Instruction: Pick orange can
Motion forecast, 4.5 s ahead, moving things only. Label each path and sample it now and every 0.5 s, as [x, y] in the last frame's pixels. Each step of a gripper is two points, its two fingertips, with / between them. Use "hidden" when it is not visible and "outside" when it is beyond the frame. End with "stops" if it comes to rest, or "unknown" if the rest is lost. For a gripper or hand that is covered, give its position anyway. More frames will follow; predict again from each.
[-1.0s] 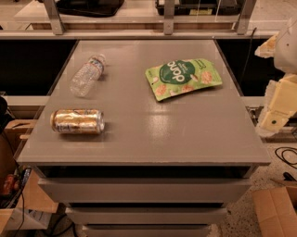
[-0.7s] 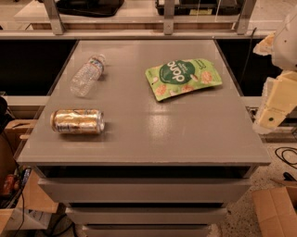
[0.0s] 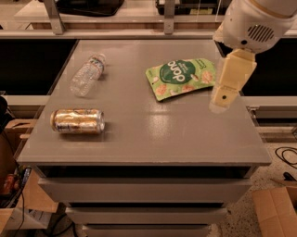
robot gripper: [217, 110]/[214, 38] [168, 102]/[171, 34] [135, 103]/[141, 36] [112, 108]/[120, 42] [98, 117]/[106, 51] [85, 133]/[91, 69] [75, 148]/[79, 86] [71, 151]/[76, 92] [72, 145]/[74, 107] [74, 136]/[75, 114]

